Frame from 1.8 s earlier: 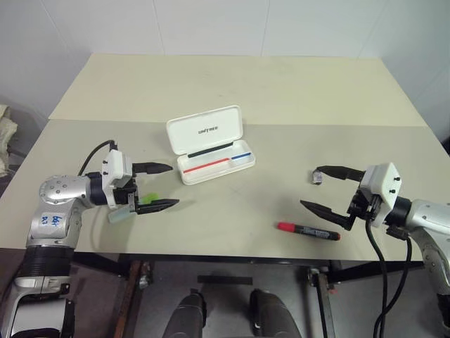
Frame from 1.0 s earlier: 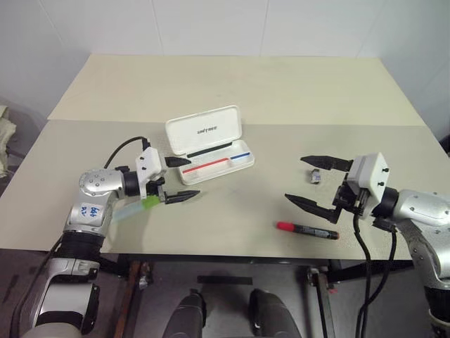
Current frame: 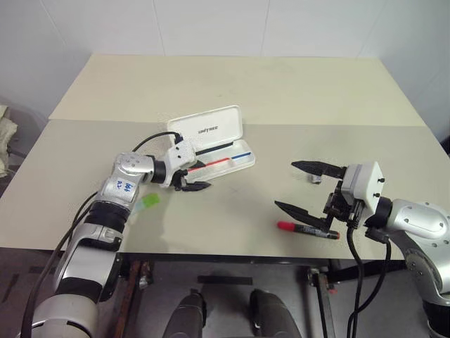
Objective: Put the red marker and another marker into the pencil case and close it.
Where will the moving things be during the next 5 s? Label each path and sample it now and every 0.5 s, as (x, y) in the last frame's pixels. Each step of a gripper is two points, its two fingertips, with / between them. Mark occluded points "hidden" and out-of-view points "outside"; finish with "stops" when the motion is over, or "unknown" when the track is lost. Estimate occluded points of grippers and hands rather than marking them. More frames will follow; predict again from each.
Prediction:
white pencil case: (211, 146) (213, 145) (232, 158) (237, 167) (231, 169) stops
left gripper: (206, 165)/(212, 184) (208, 173)/(212, 180) (217, 188)/(218, 193) (217, 196)/(219, 203) (216, 199)/(215, 210) (220, 199)/(218, 221) (224, 198)/(220, 231) (224, 174)/(222, 212) (179, 184)/(179, 218) stops
right gripper: (291, 163)/(274, 201) (292, 152)/(272, 191) (292, 147)/(271, 186) (289, 146)/(269, 185) (287, 147)/(267, 185) (286, 147)/(266, 185) (286, 148)/(266, 185) (307, 193)/(297, 226) (309, 217)/(302, 242) (299, 222)/(296, 225) (305, 217)/(302, 228)

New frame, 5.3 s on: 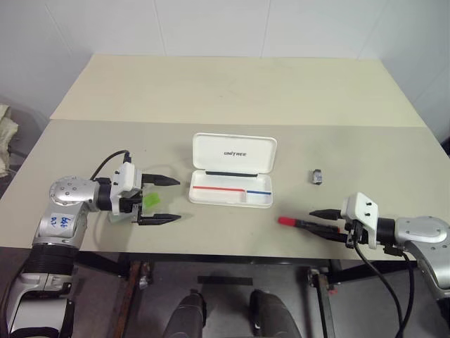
red-capped black marker: (309, 226) (307, 223) (287, 184) (229, 172) (226, 179) (231, 180) stops
green-capped highlighter: (134, 208) (134, 208) (134, 208) (129, 211) (129, 211) (129, 211) (129, 210) (130, 209) (131, 208) (133, 204) (179, 188)
left gripper: (181, 183)/(181, 216) (183, 181)/(183, 215) (181, 181)/(182, 215) (177, 181)/(180, 213) (177, 182)/(180, 214) (179, 182)/(181, 214) (161, 187)/(167, 214) (142, 193)/(151, 214) (129, 198)/(138, 212) (133, 197)/(141, 208) (180, 182)/(185, 195)
right gripper: (309, 213)/(306, 229) (309, 218)/(307, 228) (292, 180)/(289, 192) (233, 167)/(232, 177) (227, 168)/(226, 182) (216, 144)/(217, 182) (240, 165)/(236, 203) (262, 171)/(255, 209) (279, 176)/(270, 213) (281, 178)/(272, 215) (283, 179)/(272, 214)

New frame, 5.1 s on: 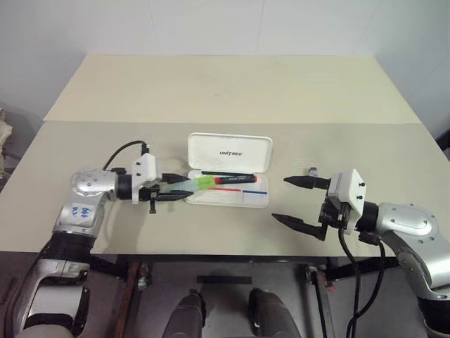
green-capped highlighter: (188, 185) (211, 191) (215, 193) (215, 194) (214, 194) (211, 194) stops
small wrapped eraser: (313, 175) (313, 175) (313, 175) (313, 175) (312, 174) (307, 172) (303, 170) (281, 178) (258, 188) (251, 192) (250, 194)
left gripper: (189, 179)/(193, 193) (213, 183)/(215, 198) (219, 181)/(218, 205) (213, 174)/(213, 205) (202, 166)/(204, 199) (187, 158)/(193, 192) (184, 156)/(191, 189) (190, 159)/(195, 193) (198, 164)/(202, 197) (202, 165)/(206, 199) (200, 168)/(203, 198)
right gripper: (283, 180)/(271, 214) (293, 183)/(277, 217) (297, 181)/(278, 214) (321, 168)/(295, 188) (342, 156)/(310, 162) (322, 163)/(298, 167) (306, 163)/(295, 167) (276, 173)/(271, 179) (249, 185)/(248, 193) (241, 185)/(240, 196) (249, 180)/(245, 198)

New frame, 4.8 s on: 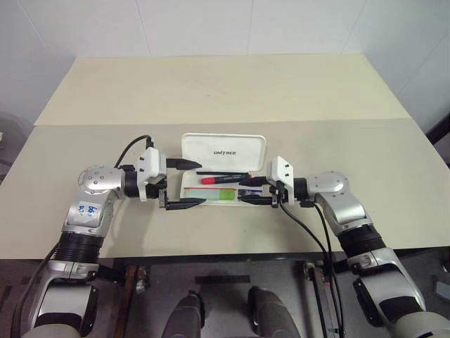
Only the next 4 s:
white pencil case: (224, 170) (224, 170) (224, 170) (225, 170) (227, 170) (233, 170) (231, 186) stops
red-capped black marker: (226, 179) (226, 179) (226, 179) (228, 179) (231, 179) (235, 177) (236, 181) hidden hidden
left gripper: (202, 166)/(206, 200) (197, 172)/(199, 194) (192, 177)/(193, 188) (184, 163)/(184, 166) (169, 125)/(170, 128) (200, 129)/(201, 132) (212, 154)/(212, 157) (227, 177)/(227, 179) (230, 183)/(230, 185)
right gripper: (238, 183)/(237, 198) (264, 175)/(258, 198) (289, 168)/(279, 198) (299, 167)/(287, 199) (297, 168)/(285, 200) (297, 167)/(283, 199) (295, 165)/(281, 197) (294, 163)/(276, 195) (294, 168)/(275, 199)

